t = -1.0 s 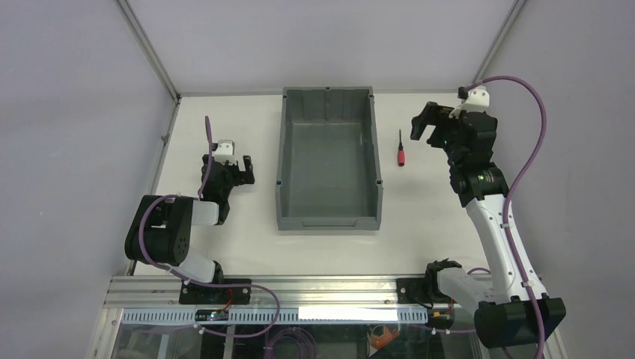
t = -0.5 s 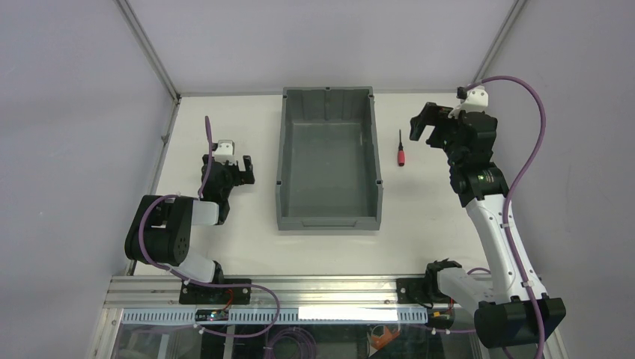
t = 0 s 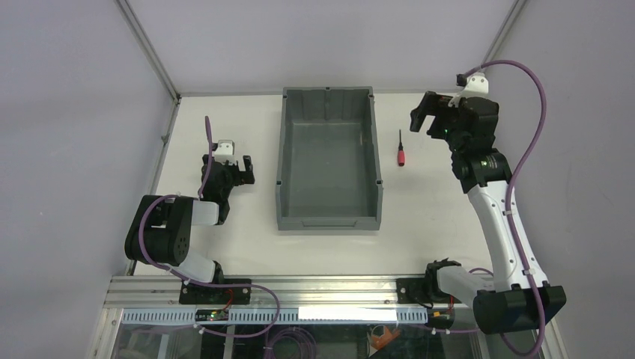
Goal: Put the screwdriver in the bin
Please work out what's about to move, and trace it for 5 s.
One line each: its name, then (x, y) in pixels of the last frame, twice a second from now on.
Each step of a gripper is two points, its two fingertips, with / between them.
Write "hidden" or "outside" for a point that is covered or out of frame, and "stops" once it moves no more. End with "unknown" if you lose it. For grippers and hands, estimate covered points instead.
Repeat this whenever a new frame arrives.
red-handled screwdriver: (401, 149) (401, 149) (401, 149) (401, 149) (401, 149) (401, 149) (404, 149) (405, 149) (409, 138) (413, 118) (399, 106)
right gripper: (414, 131)/(443, 140) (411, 114)/(442, 122) (406, 109)/(438, 115) (398, 126)/(427, 132) (394, 141)/(419, 146) (393, 153)/(414, 157) (397, 157)/(409, 160) (398, 158)/(408, 160) (403, 147)/(413, 149) (407, 127)/(416, 129) (393, 115)/(403, 117)

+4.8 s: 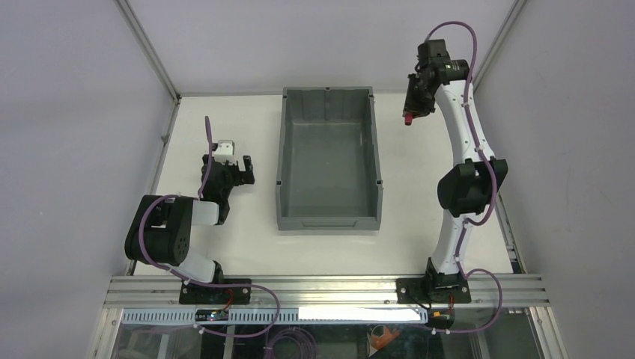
red-handled screwdriver: (410, 106) (376, 104) (343, 120) (332, 141) (331, 153) (329, 159) stops
right gripper: (404, 115)/(414, 117) (370, 113)/(380, 115) (336, 129)/(346, 131) (326, 150)/(336, 151) (324, 162)/(335, 163) (322, 168)/(335, 169) (320, 166)/(336, 168) (323, 135)/(344, 138) (355, 105)/(381, 113) (395, 100)/(425, 113) (410, 117)/(438, 132)

